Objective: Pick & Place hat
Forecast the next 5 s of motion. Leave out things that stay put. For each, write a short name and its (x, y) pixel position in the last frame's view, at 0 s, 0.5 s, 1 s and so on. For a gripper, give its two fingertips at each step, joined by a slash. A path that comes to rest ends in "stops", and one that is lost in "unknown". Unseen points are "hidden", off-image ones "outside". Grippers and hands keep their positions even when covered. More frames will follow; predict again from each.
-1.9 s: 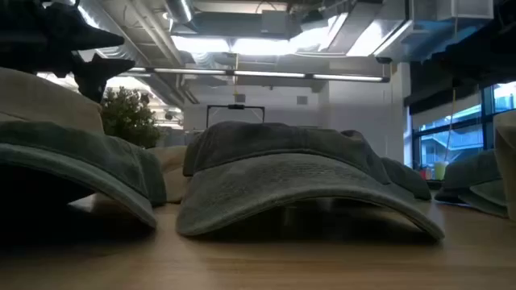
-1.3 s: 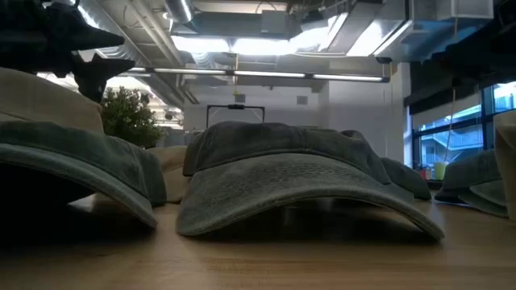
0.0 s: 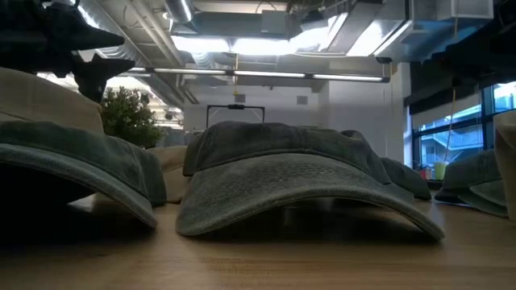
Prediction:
robot's left gripper: (133, 62)/(123, 41) (133, 62)/(123, 41) (133, 62)/(123, 41) (135, 64)/(125, 44) (139, 68)/(134, 49) (139, 68)/(134, 49) (139, 68)/(134, 49) (138, 70)/(134, 50) stops
robot's right gripper: (446, 52)/(433, 59) (446, 52)/(433, 59) (451, 18)/(436, 33) outside/(429, 10) (420, 28)/(417, 57) (416, 19)/(418, 46) (417, 72)/(425, 100) (461, 87)/(471, 122) outside/(512, 109) outside outside

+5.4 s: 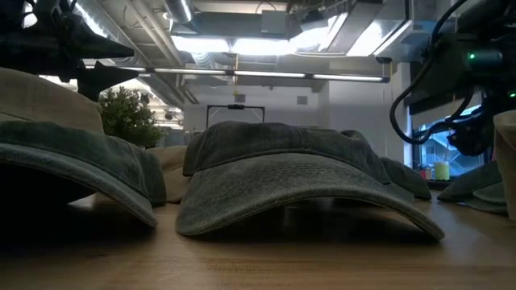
dark green baseball cap: (485, 184) (474, 170) (453, 134) (409, 87) (360, 93) (311, 99) (302, 113) (304, 114) (339, 122) (373, 130) (388, 136)
green baseball cap: (488, 194) (478, 181) (457, 147) (412, 100) (362, 105) (311, 110) hidden hidden hidden (393, 155) (394, 156)
washed gray baseball cap: (297, 177) (297, 177) (297, 177) (297, 177) (297, 177) (297, 177) (297, 177) (297, 177) (292, 175) (288, 172) (286, 171)
robot's right gripper: outside outside (481, 94)/(481, 94) (413, 48)/(414, 48) (346, 36)/(346, 36) (315, 83)/(315, 83) (309, 103)/(309, 102) (316, 95)/(316, 95) (367, 37)/(367, 37) (391, 62)/(390, 63) (402, 120)/(397, 123)

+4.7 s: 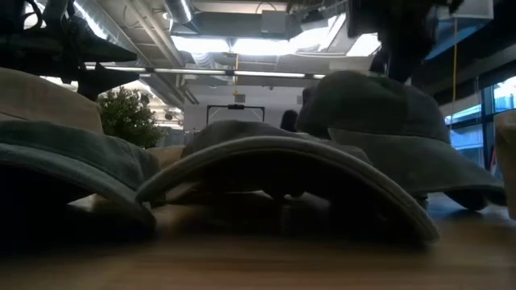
dark green baseball cap: (387, 134) (389, 137) (392, 141) (395, 143) (395, 134) (366, 90) (327, 52) (317, 98) (309, 107) (302, 107) (292, 101)
green baseball cap: (393, 155) (395, 156) (397, 158) (399, 160) (399, 159) (382, 155) stops
robot's right gripper: (392, 101)/(392, 101) (397, 120)/(391, 125) (375, 90)/(368, 97) (371, 106)/(368, 108) (382, 100)/(382, 100) (361, 30)/(361, 30) (333, 12)/(333, 12) (315, 69)/(315, 69) (303, 96)/(303, 96) (296, 94)/(296, 94) (296, 70)/(296, 70)

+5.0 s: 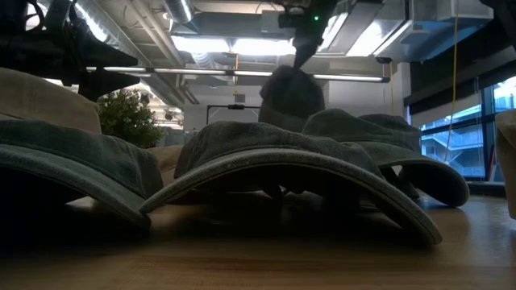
dark green baseball cap: (292, 101) (297, 119) (298, 130) (298, 133) (298, 132) stops
green baseball cap: (383, 151) (383, 151) (383, 151) (383, 151) (383, 151) (383, 151) (383, 151) (383, 151) (381, 150) (373, 125) (338, 95)
robot's right gripper: (296, 70)/(296, 70) (303, 94)/(303, 94) (303, 108)/(303, 108) (304, 111)/(306, 107) (295, 83)/(298, 78) (323, 24)/(319, 37) (371, 61)/(364, 71) (401, 125)/(390, 131) (390, 126)/(386, 130) (397, 106)/(396, 106) (340, 24)/(340, 24)

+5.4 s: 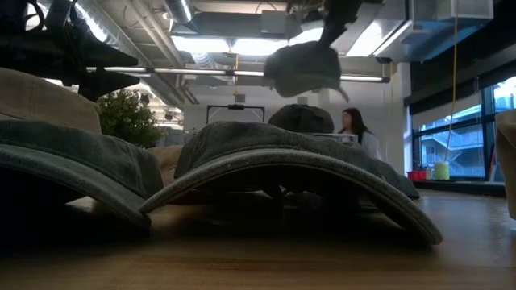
dark green baseball cap: (300, 130) (300, 134) (300, 138) (300, 141) (300, 141) (300, 140) (302, 137) (309, 130) hidden hidden hidden
green baseball cap: (305, 69) (303, 87) (302, 106) (301, 120) (303, 119) (312, 116) (311, 115) (312, 109) (309, 118) (306, 126) (306, 126)
clear plastic bin: (314, 158) (314, 158) (314, 158) (314, 158) (314, 158) (314, 158) (314, 151) (314, 131) (314, 136) (314, 149) (315, 157)
robot's left gripper: (140, 79)/(138, 63) (140, 80)/(138, 63) (140, 79)/(138, 63) (140, 80)/(138, 63) (140, 80)/(138, 63) (146, 82)/(147, 68) (153, 92)/(153, 79) stops
robot's right gripper: (317, 54)/(317, 54) (311, 90)/(311, 90) (310, 112)/(310, 112) (311, 122)/(312, 119) (308, 101)/(312, 95) (322, 49)/(329, 48) (322, 111)/(322, 114) (318, 122)/(319, 117) (315, 120)/(316, 119) (316, 126)/(315, 127) (323, 128)/(321, 131)

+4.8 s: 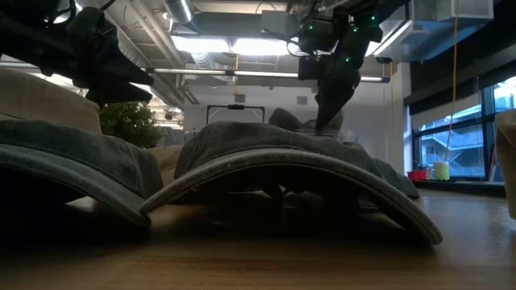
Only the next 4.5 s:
washed gray baseball cap: (287, 172) (287, 172) (287, 172) (287, 171) (291, 171) (310, 184) stops
beige baseball cap: (187, 173) (187, 173) (187, 173) (188, 180) (190, 182) (193, 174) (206, 123) (234, 78) (249, 46) (245, 51)
robot's left gripper: (152, 96)/(153, 82) (152, 97)/(154, 83) (162, 129)/(163, 121) (162, 170)/(162, 169) (163, 191)/(164, 191) (176, 163)/(176, 163) (203, 88)/(203, 88) (226, 26)/(226, 26) outside (238, 9)/(238, 9)
robot's right gripper: (320, 128)/(318, 131) (311, 96)/(312, 100) (324, 75)/(326, 77) (324, 75)/(326, 78) (324, 75)/(326, 78) (324, 75)/(326, 78) (325, 76)/(327, 78) stops

